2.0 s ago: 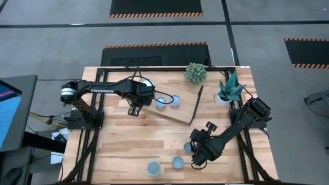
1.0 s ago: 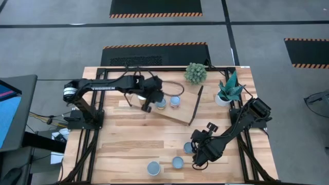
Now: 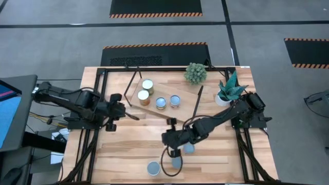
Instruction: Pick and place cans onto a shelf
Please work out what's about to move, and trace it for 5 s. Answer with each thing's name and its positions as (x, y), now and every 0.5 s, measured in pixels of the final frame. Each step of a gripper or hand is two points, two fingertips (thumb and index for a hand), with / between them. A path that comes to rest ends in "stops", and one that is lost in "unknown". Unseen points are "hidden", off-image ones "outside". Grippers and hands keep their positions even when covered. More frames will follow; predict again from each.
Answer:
robot's right gripper: (162, 140)/(161, 138) (158, 165)/(157, 162) (152, 166)/(152, 164) (153, 168)/(152, 163) (154, 165)/(151, 157) (154, 166)/(152, 159) (156, 165)/(154, 158) (155, 162)/(155, 161) (155, 156)/(155, 156) (157, 131)/(157, 131) (160, 92)/(160, 92)

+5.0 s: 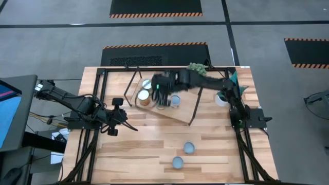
large teal can: hidden (163, 81) (162, 88) (162, 90) (162, 94) (162, 95) (162, 95) hidden hidden hidden hidden
passer-by's hand: outside (283, 72)/(282, 78) (258, 42)/(259, 49) (238, 8)/(240, 14) outside outside outside outside outside outside outside
robot's right gripper: (161, 89)/(161, 89) (164, 73)/(164, 73) (162, 81)/(162, 81) (162, 82)/(162, 82) (163, 87)/(163, 87) (161, 88)/(161, 87) (162, 89)/(163, 87) (161, 91)/(162, 89) (163, 107)/(163, 105) (165, 98)/(165, 97) (163, 96)/(163, 95)

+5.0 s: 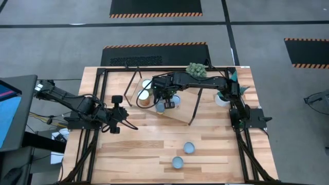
robot's right gripper: (163, 96)/(163, 95) (174, 103)/(174, 102) (178, 104)/(178, 103) (173, 94)/(173, 93) (166, 91)/(166, 90) (166, 96)/(166, 95) (161, 98)/(161, 97) (159, 93)/(160, 92) (173, 102)/(173, 101) (186, 112)/(186, 112) (175, 102)/(175, 101)

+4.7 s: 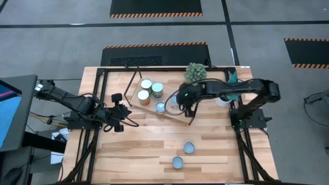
small can with pinkish label: (175, 102) hidden hidden hidden hidden (173, 93) hidden hidden hidden hidden hidden
robot's left gripper: (131, 112)/(131, 112) (132, 110)/(132, 110) (132, 109)/(132, 109) (132, 109)/(132, 109) (132, 109)/(132, 109) (132, 109)/(132, 109) (142, 113)/(142, 113) (144, 121)/(144, 121) (141, 122)/(141, 122) stops
robot's right gripper: (179, 105)/(179, 104) (172, 101)/(172, 100) (173, 102)/(173, 101) (174, 94)/(174, 93) (173, 91)/(173, 91) (160, 112)/(160, 112) (156, 103)/(156, 102) (158, 104)/(158, 104) (156, 110)/(156, 109) (160, 109)/(160, 108) (163, 107)/(163, 106)

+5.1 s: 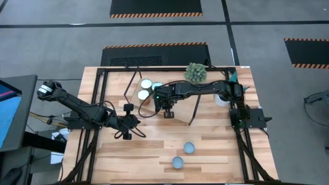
robot's right gripper: (164, 106)/(164, 105) (168, 105)/(168, 104) (171, 104)/(171, 103) (170, 105)/(170, 104) (177, 107)/(177, 106) (180, 104)/(180, 103) (177, 104)/(177, 103) (177, 104)/(177, 103) (184, 126)/(184, 126) (188, 146)/(188, 145) (207, 130)/(207, 129)

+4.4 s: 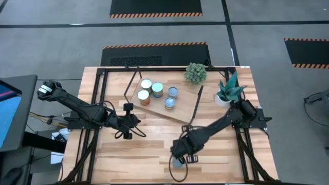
robot's right gripper: (187, 146)/(187, 145) (203, 138)/(203, 137) (205, 130)/(205, 129) (192, 140)/(193, 140) (188, 147)/(189, 144) (187, 147)/(188, 141) (189, 148)/(189, 143) (181, 140)/(181, 140) (178, 119)/(178, 119) (183, 99)/(183, 99) (185, 98)/(185, 96)

